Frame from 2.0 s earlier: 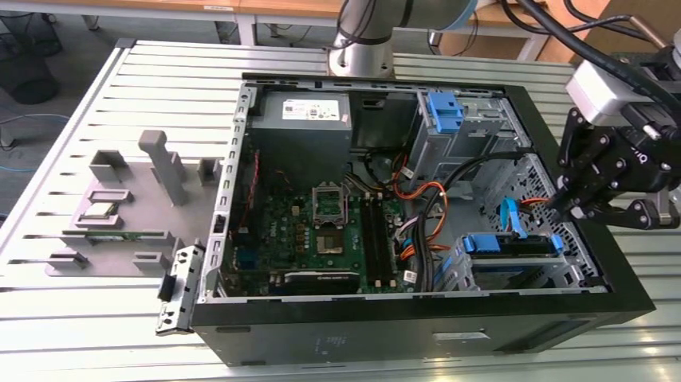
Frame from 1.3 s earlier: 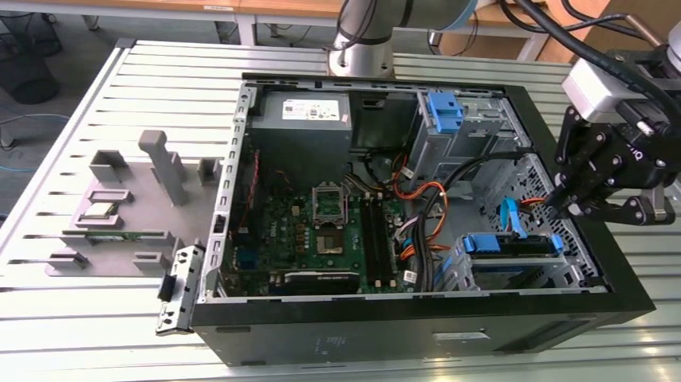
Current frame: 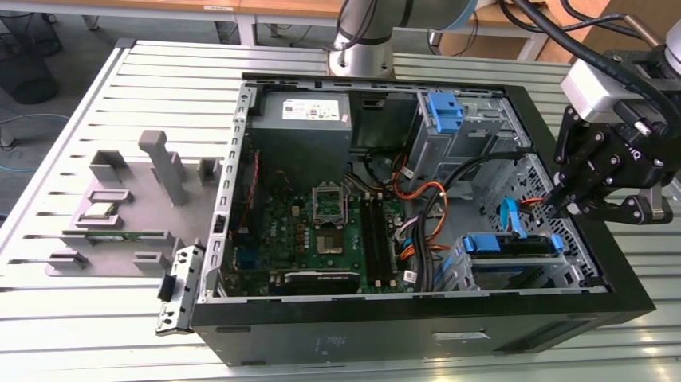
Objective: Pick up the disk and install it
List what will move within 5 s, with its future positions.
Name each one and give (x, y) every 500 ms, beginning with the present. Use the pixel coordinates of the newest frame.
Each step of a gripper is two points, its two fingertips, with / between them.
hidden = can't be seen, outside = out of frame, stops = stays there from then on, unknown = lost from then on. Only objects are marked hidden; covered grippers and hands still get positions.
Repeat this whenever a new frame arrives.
gripper: (555, 202)/(561, 213) (556, 202)/(562, 213) (557, 202)/(563, 213) (559, 202)/(565, 213) (559, 199)/(565, 210) (558, 195)/(564, 206) (557, 193)/(562, 203) (555, 189)/(560, 200) (556, 187)/(561, 197) (560, 187)/(566, 197) (562, 189)/(568, 199)

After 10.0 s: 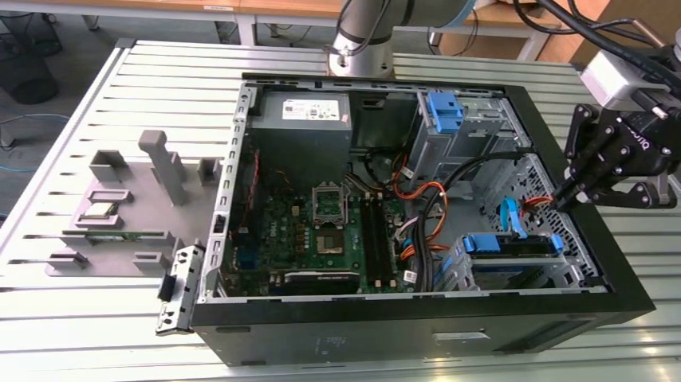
gripper: (565, 195)/(569, 201) (567, 193)/(570, 199) (558, 194)/(562, 200) (552, 197)/(555, 203) (555, 204)/(558, 210) (555, 207)/(558, 213) stops

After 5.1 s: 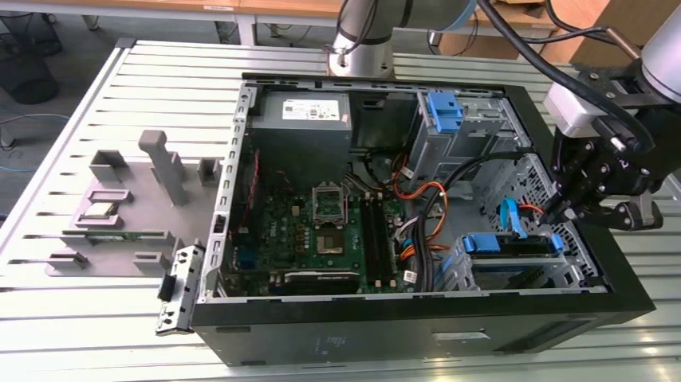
gripper: (555, 211)/(559, 217) (554, 213)/(557, 219) (552, 218)/(555, 224) (550, 221)/(553, 227) (548, 221)/(551, 227) (545, 222)/(549, 228) stops

